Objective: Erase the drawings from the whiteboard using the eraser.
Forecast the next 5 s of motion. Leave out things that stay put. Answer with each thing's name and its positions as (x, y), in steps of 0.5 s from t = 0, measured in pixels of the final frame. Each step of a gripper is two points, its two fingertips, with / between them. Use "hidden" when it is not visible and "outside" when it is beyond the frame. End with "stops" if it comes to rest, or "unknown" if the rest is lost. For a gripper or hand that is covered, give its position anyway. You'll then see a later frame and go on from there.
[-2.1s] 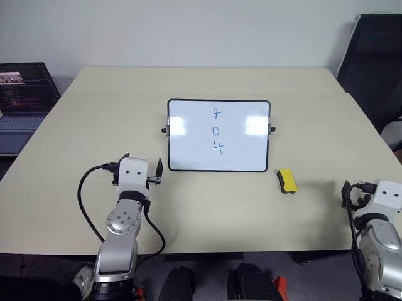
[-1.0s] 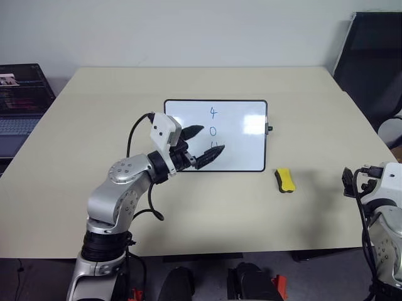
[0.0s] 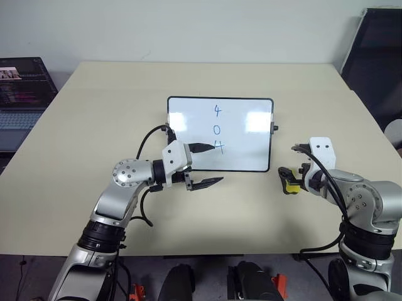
yellow and black eraser: (290, 182) (288, 181) (288, 181) (291, 172) (281, 126) (239, 96) (220, 108) (223, 107) (220, 111) (217, 118) (222, 110)
left gripper: (215, 147)/(224, 177) (213, 147)/(222, 177) (210, 150)/(220, 179) (208, 147)/(218, 176) (195, 137)/(212, 161) (183, 132)/(205, 150) (173, 129)/(196, 146) (173, 128)/(196, 145) (168, 125)/(193, 141) (164, 124)/(189, 140) (164, 123)/(189, 139)
right gripper: (279, 170)/(304, 165) (277, 177)/(301, 172) (278, 174)/(301, 170) (283, 166)/(296, 163) (273, 123)/(285, 118) (233, 101)/(244, 92) (214, 112)/(225, 103) (217, 111)/(228, 102) (214, 115)/(225, 106) (211, 121)/(222, 112) (216, 114)/(227, 105)

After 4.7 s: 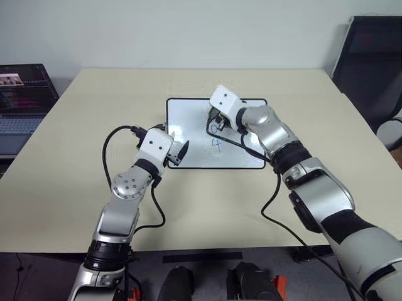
yellow and black eraser: (219, 117) (224, 106) (221, 108) (218, 110) (217, 110) (220, 117) (218, 118) (214, 117) (210, 113) (209, 111) (217, 114)
right gripper: (212, 121)/(224, 112) (218, 110)/(229, 101) (215, 112)/(226, 103) (212, 114)/(223, 105) (211, 114)/(222, 105) (214, 120)/(225, 112) (212, 122)/(223, 113) (208, 121)/(219, 112) (204, 117)/(215, 108) (203, 115)/(214, 106) (211, 118)/(222, 109)

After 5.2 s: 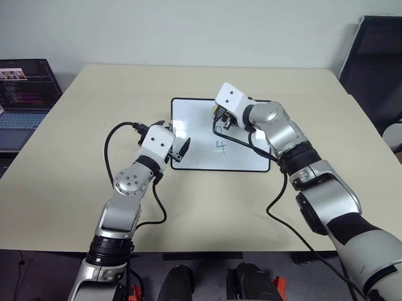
yellow and black eraser: (222, 116) (233, 117) (243, 119) (257, 124) (265, 129) (249, 123) (227, 117) (220, 124) (224, 124) stops
left gripper: (165, 120)/(190, 137) (167, 121)/(192, 138) (169, 122)/(194, 139) (174, 131)/(199, 147) (181, 142)/(206, 157) (183, 140)/(208, 157) (184, 142)/(209, 158) (182, 139)/(207, 155) stops
right gripper: (216, 120)/(227, 111) (227, 121)/(238, 112) (235, 120)/(247, 112) (246, 118)/(259, 112) (254, 122)/(268, 116) (238, 118)/(251, 111) (217, 115)/(229, 107) (210, 122)/(222, 114) (214, 123)/(225, 115) stops

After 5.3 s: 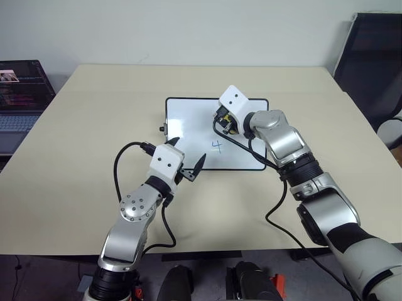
yellow and black eraser: (227, 123) (225, 130) (244, 128) (261, 147) (265, 152) (246, 144) (229, 135) (221, 142) (219, 152) (225, 164) (234, 136)
right gripper: (216, 120)/(228, 112) (213, 127)/(225, 119) (233, 124)/(245, 117) (250, 140)/(264, 136) (255, 145)/(269, 141) (236, 141)/(248, 134) (219, 134)/(231, 125) (211, 141)/(223, 133) (210, 152)/(222, 143) (217, 166)/(228, 157) (225, 135)/(237, 127)

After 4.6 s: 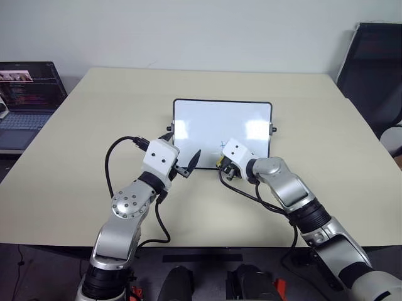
yellow and black eraser: (226, 167) (233, 139) (228, 152) (226, 164) (223, 150) (223, 149) (228, 164) (241, 141) (287, 141) (297, 162) (299, 177)
left gripper: (174, 132)/(201, 149) (176, 134)/(202, 151) (173, 135)/(200, 152) (172, 134)/(199, 151) (173, 132)/(200, 148) (173, 130)/(200, 147) (175, 130)/(202, 147) (178, 131)/(204, 148) (189, 137)/(212, 156) (212, 155)/(225, 183) (221, 170)/(227, 201)
right gripper: (219, 169)/(230, 160) (224, 138)/(236, 130) (220, 154)/(231, 145) (218, 166)/(230, 157) (216, 152)/(227, 143) (216, 151)/(227, 143) (221, 166)/(233, 158) (233, 142)/(245, 134) (278, 139)/(291, 132) (287, 155)/(301, 151) (288, 170)/(304, 166)

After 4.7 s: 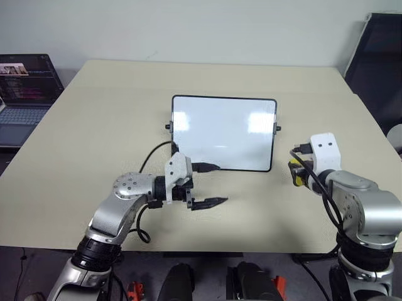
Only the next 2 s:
yellow and black eraser: (298, 172) (299, 181) (299, 191) (299, 194) (299, 194)
left gripper: (220, 167)/(228, 199) (221, 171)/(226, 203) (222, 175)/(225, 208) (203, 168)/(212, 195) (156, 146)/(180, 159)
right gripper: (289, 165)/(303, 161) (287, 173)/(304, 170) (286, 182)/(306, 178) (294, 172)/(320, 169) (321, 143)/(351, 138)

